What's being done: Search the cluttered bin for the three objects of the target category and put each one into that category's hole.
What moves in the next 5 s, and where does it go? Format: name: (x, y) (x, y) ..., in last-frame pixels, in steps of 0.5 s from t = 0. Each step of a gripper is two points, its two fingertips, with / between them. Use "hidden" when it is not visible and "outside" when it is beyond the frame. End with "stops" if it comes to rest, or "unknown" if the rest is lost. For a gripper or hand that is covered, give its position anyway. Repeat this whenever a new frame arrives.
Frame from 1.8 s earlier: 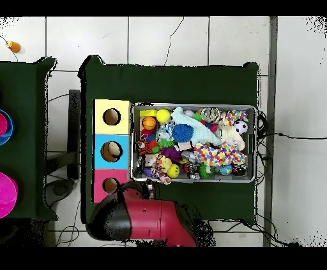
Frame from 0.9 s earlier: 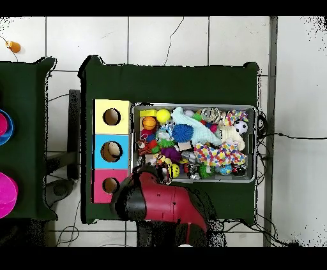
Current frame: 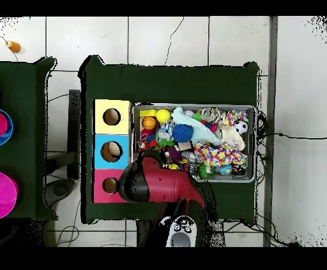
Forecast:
gripper: (159, 146)/(169, 145) (162, 139)/(172, 138) (162, 140)/(172, 139) (160, 145)/(169, 144) (159, 145)/(168, 145) (159, 143)/(168, 143) (158, 144)/(167, 144) (158, 144)/(166, 144) (159, 142)/(168, 141) (164, 133)/(173, 132) (166, 122)/(175, 121)

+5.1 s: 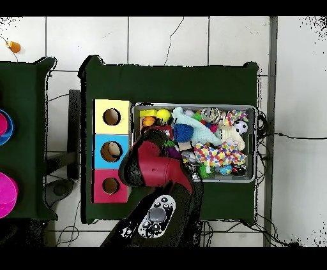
small blue and white plush toy: hidden hidden (166, 131) (166, 131) (166, 131) (165, 132) (165, 132) (164, 133) (161, 133) (161, 134) (161, 138)
gripper: (164, 117)/(174, 116) (166, 116)/(175, 115) (173, 120)/(182, 119) (173, 124)/(183, 123) (167, 123)/(176, 123) (164, 124)/(173, 123) (165, 121)/(175, 121) (164, 120)/(173, 119) (162, 119)/(166, 119) (163, 119)/(166, 119) (162, 127)/(165, 127)

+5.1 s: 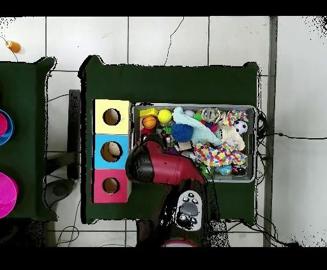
small blue and white plush toy: (160, 139) hidden (153, 161) (152, 163) (150, 164) (139, 165) (138, 167) (137, 169) (132, 168) (125, 167) (122, 165)
gripper: (162, 130)/(165, 130) (162, 137)/(165, 137) (148, 149)/(151, 148) (153, 151)/(156, 151) (152, 154)/(155, 155) (142, 158)/(145, 159) (140, 162)/(143, 164) (140, 164)/(142, 165) (137, 163)/(139, 165) (133, 161)/(134, 163) (131, 159)/(132, 162)

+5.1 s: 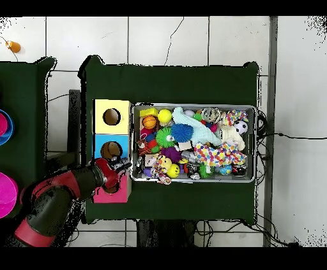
small blue and white plush toy: (121, 165) (120, 166) (119, 166) (116, 164) (114, 162) (111, 162) (113, 159) (114, 157) (115, 157) (116, 158) (119, 160)
gripper: (130, 159)/(132, 161) (130, 160)/(131, 162) (129, 160)/(130, 162) (126, 158)/(127, 160) (124, 158)/(125, 160) (121, 156)/(123, 158) (124, 154)/(125, 156) (126, 153)/(127, 155) (126, 153)/(128, 155) (128, 154)/(130, 156) (131, 155)/(132, 157)

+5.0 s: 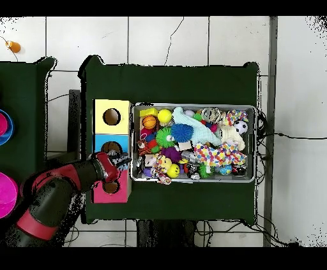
small blue and white plush toy: (119, 160) (120, 160) (118, 158) (115, 155) (115, 154) (114, 150) (114, 149) hidden hidden (114, 149) (114, 149)
gripper: (130, 154)/(131, 156) (131, 155)/(132, 157) (130, 153)/(131, 155) (126, 150)/(128, 152) (124, 149)/(127, 151) (122, 146)/(127, 153) (117, 144)/(124, 152) (123, 132)/(131, 140) (152, 126)/(161, 134) (173, 131)/(182, 138) (175, 139)/(184, 146)

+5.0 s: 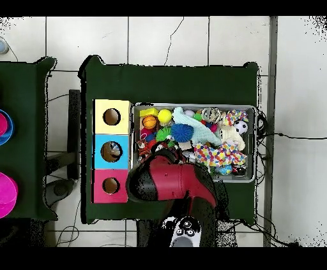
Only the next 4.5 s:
gripper: (174, 142)/(183, 148) (177, 143)/(187, 148) (192, 138)/(202, 143) (198, 130)/(208, 135) (196, 127)/(207, 131) (200, 129)/(211, 132) (209, 132)/(219, 135) (209, 138)/(219, 141) (202, 144)/(211, 146) (201, 141)/(210, 142)

